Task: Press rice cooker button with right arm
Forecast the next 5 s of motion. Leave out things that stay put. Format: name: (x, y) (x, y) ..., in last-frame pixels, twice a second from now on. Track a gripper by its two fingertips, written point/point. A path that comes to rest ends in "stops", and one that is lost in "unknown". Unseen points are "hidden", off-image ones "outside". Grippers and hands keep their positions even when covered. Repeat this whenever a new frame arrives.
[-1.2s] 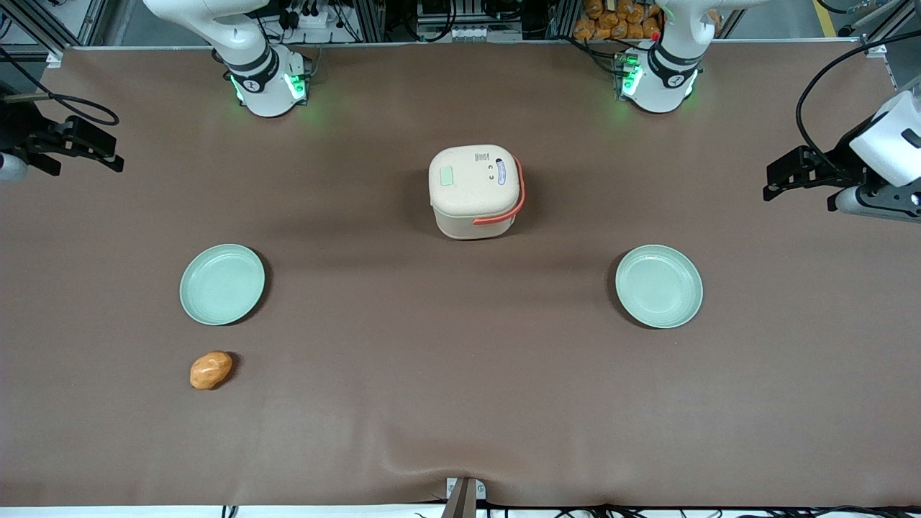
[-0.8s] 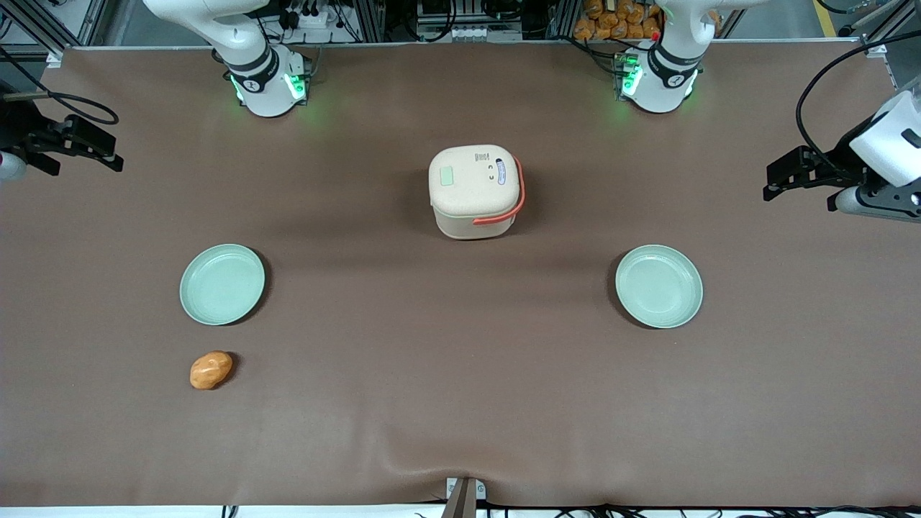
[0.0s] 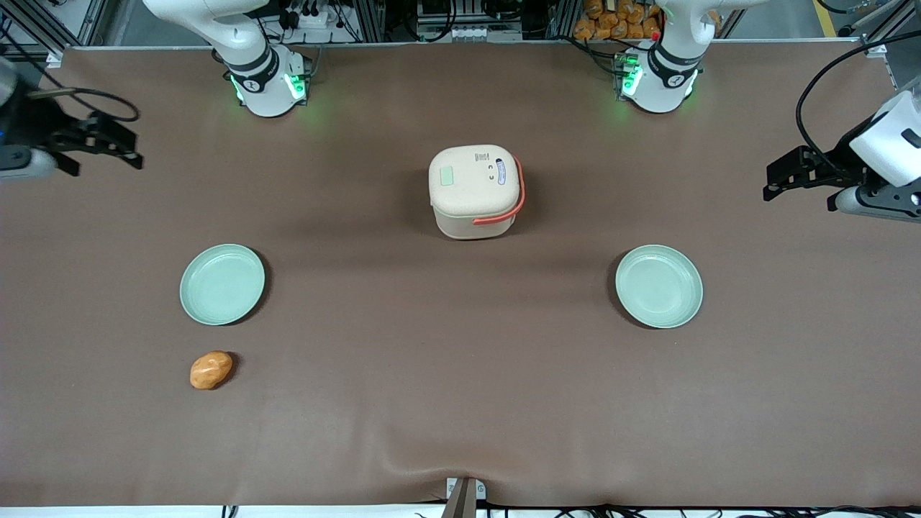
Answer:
cream rice cooker lid: (473, 178) (473, 178) (473, 178) (473, 178) (473, 178) (473, 178) (473, 178) (481, 173) (514, 150) stops
gripper: (82, 170)/(140, 164) (224, 160)/(255, 155) (366, 168)/(366, 168) (431, 170)/(431, 170) (445, 172)/(445, 172) (444, 174)/(444, 174) (445, 177)/(446, 177) (441, 181)/(442, 181) (357, 166)/(379, 165) (179, 169)/(230, 166) (78, 170)/(136, 167)

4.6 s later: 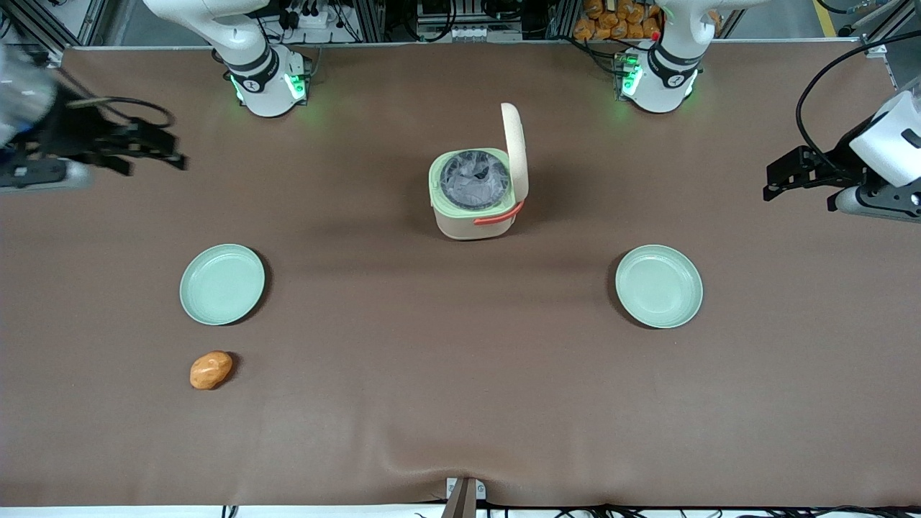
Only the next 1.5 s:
gripper: (135, 170)/(185, 165) (74, 169)/(132, 166) (65, 165)/(124, 162) (64, 163)/(124, 159)

